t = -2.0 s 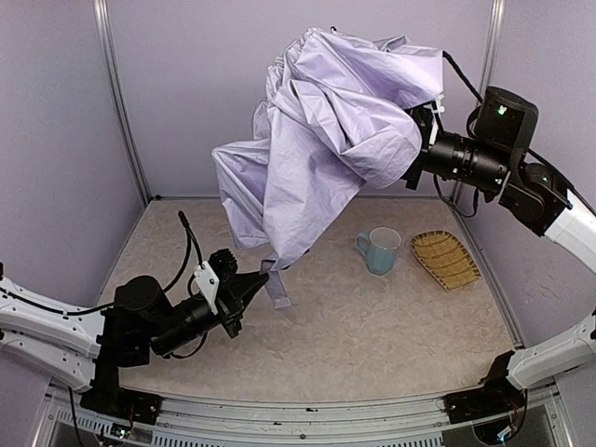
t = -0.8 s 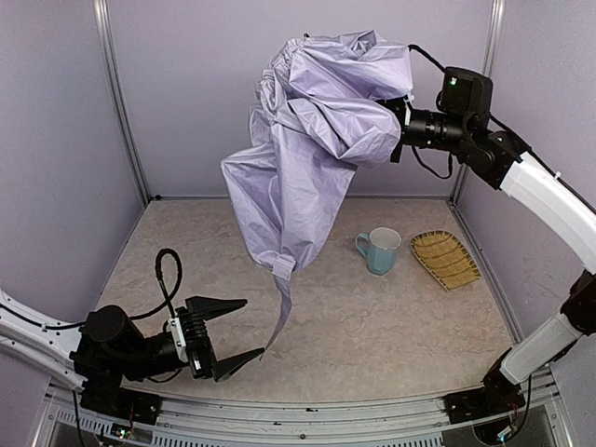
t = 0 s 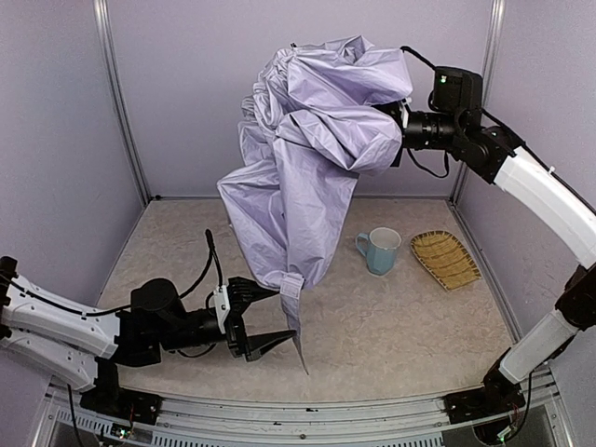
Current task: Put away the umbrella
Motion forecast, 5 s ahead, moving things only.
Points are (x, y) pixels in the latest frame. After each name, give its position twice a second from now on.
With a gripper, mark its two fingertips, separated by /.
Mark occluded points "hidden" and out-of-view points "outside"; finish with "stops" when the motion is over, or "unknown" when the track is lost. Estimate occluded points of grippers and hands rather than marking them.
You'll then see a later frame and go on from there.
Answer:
lavender folding umbrella: (313, 151) (313, 152) (329, 144) (331, 158) (305, 285) (290, 335) (284, 349) (284, 350) (286, 342) (283, 338) (281, 331)
robot's left gripper: (282, 289)/(294, 332) (306, 323)/(307, 345) (278, 313)/(278, 313) (272, 269)/(272, 269) (275, 240)/(275, 240) (287, 248)/(287, 248) (283, 253)/(283, 253) (271, 229)/(282, 246) (244, 201)/(267, 222) (285, 345)/(286, 392) (291, 339)/(294, 351)
robot's right gripper: (333, 133)/(333, 122) (333, 134)/(333, 123) (351, 134)/(354, 124) (349, 156)/(350, 144) (323, 299)/(320, 286) (312, 366)/(311, 355) (302, 376)/(302, 366) (304, 372)/(305, 363) (303, 364)/(305, 358) (298, 358)/(300, 354) (298, 358)/(299, 354)

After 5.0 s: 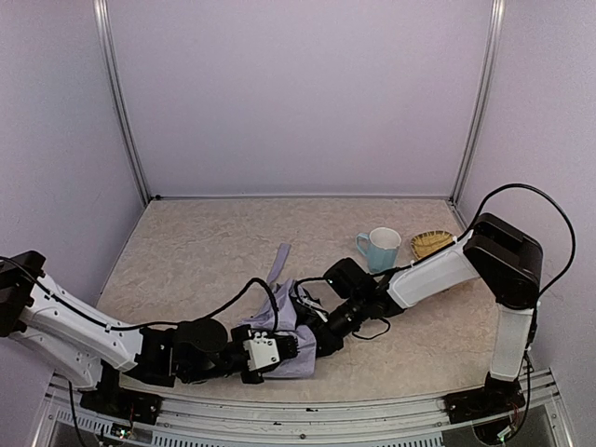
lavender folding umbrella: (281, 332) (280, 328) (284, 328) (289, 330) (287, 329) (286, 328) (286, 329) (288, 337) (289, 341) (290, 342) (295, 334)
robot's left gripper: (291, 339)/(294, 351) (272, 291)/(272, 291) (288, 301)/(288, 301) (292, 310)/(292, 310) (293, 312)/(293, 312) (294, 313)/(294, 313) (279, 293)/(289, 307) (238, 253)/(252, 268) (259, 329)/(266, 364) (279, 335)/(282, 356) (290, 337)/(291, 343)
robot's right gripper: (298, 358)/(299, 354) (299, 360)/(300, 356) (302, 359)/(303, 355) (309, 355)/(323, 335) (304, 360)/(313, 315) (294, 361)/(292, 324) (294, 353)/(294, 333) (295, 365)/(296, 350) (295, 368)/(295, 360) (294, 365)/(294, 359) (302, 364)/(303, 348)

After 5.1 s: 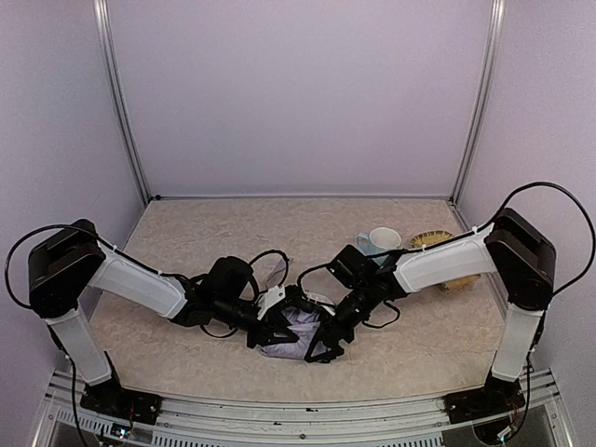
lavender folding umbrella: (296, 332) (297, 327) (297, 326) (295, 325) (295, 333) (297, 344) (302, 341) (308, 339) (312, 340) stops
robot's left gripper: (294, 336)/(295, 340) (294, 332)/(294, 334) (294, 331)/(295, 332) (288, 322)/(290, 331) (258, 309)/(262, 336) (279, 343)/(277, 377) (289, 343)/(290, 366) (300, 343)/(301, 354) (310, 346)/(310, 355) stops
robot's right gripper: (307, 360)/(311, 342) (306, 359)/(312, 316) (304, 352)/(304, 314) (302, 347)/(303, 328) (302, 364)/(303, 350) (302, 365)/(302, 358) (301, 363)/(301, 357) (321, 347)/(325, 326) (325, 354)/(331, 315) (318, 355)/(329, 320) (328, 361)/(336, 327)

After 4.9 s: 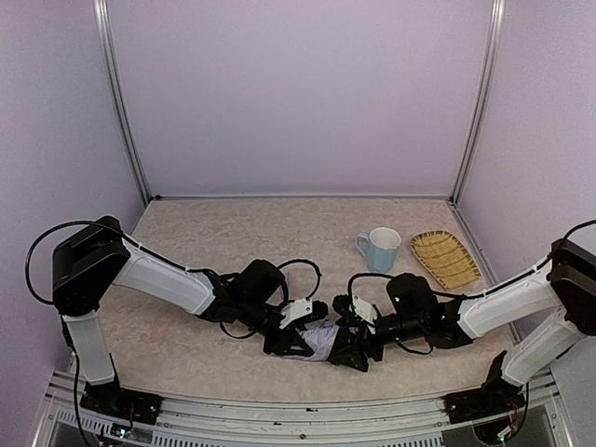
lavender folding umbrella: (315, 341) (312, 339) (311, 343) (310, 311) (312, 257) (307, 210) (304, 209) (304, 210) (304, 296) (306, 312) (310, 339)
robot's left gripper: (309, 346)/(309, 356) (307, 345)/(307, 354) (304, 347)/(304, 357) (276, 308)/(282, 336) (260, 290)/(265, 321) (280, 306)/(277, 345) (293, 323)/(289, 342) (301, 321)/(301, 321) (314, 221)/(314, 221) (314, 260)/(314, 261) (309, 340)/(309, 341)
robot's right gripper: (329, 359)/(338, 324) (321, 362)/(326, 336) (319, 359)/(319, 349) (316, 338)/(318, 329) (325, 259)/(327, 249) (324, 213)/(321, 199) (320, 216)/(318, 203) (321, 219)/(318, 206) (318, 318)/(315, 307) (317, 328)/(318, 321) (320, 347)/(321, 342)

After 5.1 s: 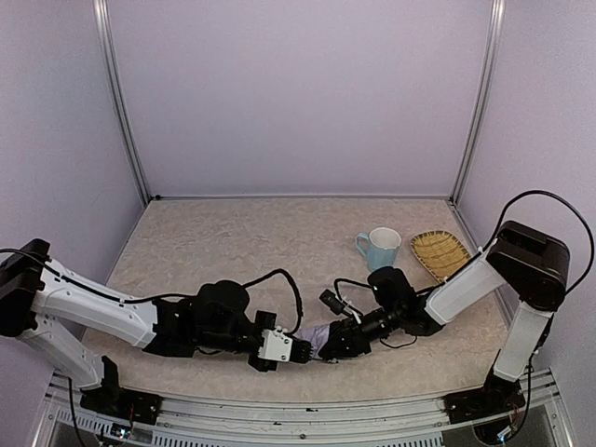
lavender folding umbrella: (310, 342) (313, 345) (314, 350) (317, 353) (325, 359) (323, 359) (319, 359) (318, 362) (319, 364) (320, 361) (325, 355)
robot's left gripper: (309, 348)/(309, 348) (320, 362)/(320, 362) (319, 369)/(319, 369) (316, 373)/(316, 373) (307, 379)/(307, 380) (303, 378)/(303, 379) (289, 354)/(285, 380) (281, 328)/(277, 363) (302, 330)/(292, 374) (312, 339)/(301, 370) (317, 340)/(309, 368)
robot's right gripper: (320, 350)/(322, 346) (325, 355)/(326, 352) (329, 353)/(337, 349) (338, 341)/(357, 331) (309, 367)/(326, 346) (302, 365)/(321, 348) (302, 362)/(315, 351) (300, 368)/(306, 354) (303, 370)/(303, 359) (306, 366)/(305, 357) (314, 352)/(315, 335)

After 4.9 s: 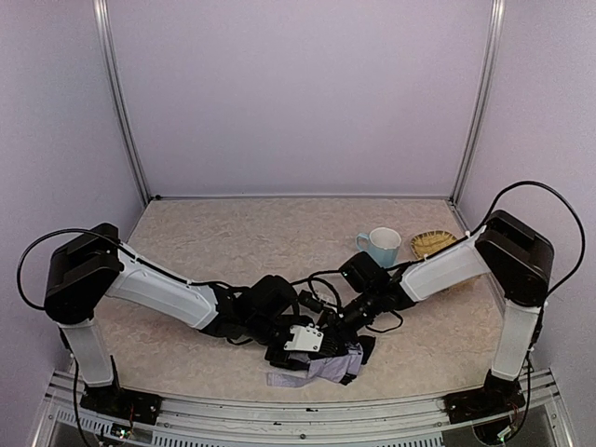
lavender folding umbrella: (324, 355) (328, 347) (331, 330) (331, 314) (330, 310) (330, 310) (324, 301) (296, 268) (287, 222) (334, 293) (354, 332)
robot's left gripper: (317, 340)/(309, 368) (315, 348)/(310, 365) (316, 334)/(316, 351) (312, 316)/(318, 330) (312, 315)/(318, 328) (312, 315)/(318, 328) (308, 310)/(314, 321) (282, 280)/(288, 287) (275, 237)/(275, 246) (318, 304)/(315, 324) (333, 334)/(327, 351)
robot's right gripper: (311, 355)/(312, 339) (327, 342)/(335, 320) (348, 306)/(367, 296) (332, 344)/(357, 341) (333, 326)/(352, 327) (347, 339)/(356, 339) (343, 345)/(344, 344) (327, 331)/(327, 331) (327, 299)/(327, 299) (324, 254)/(324, 254) (336, 286)/(336, 286)

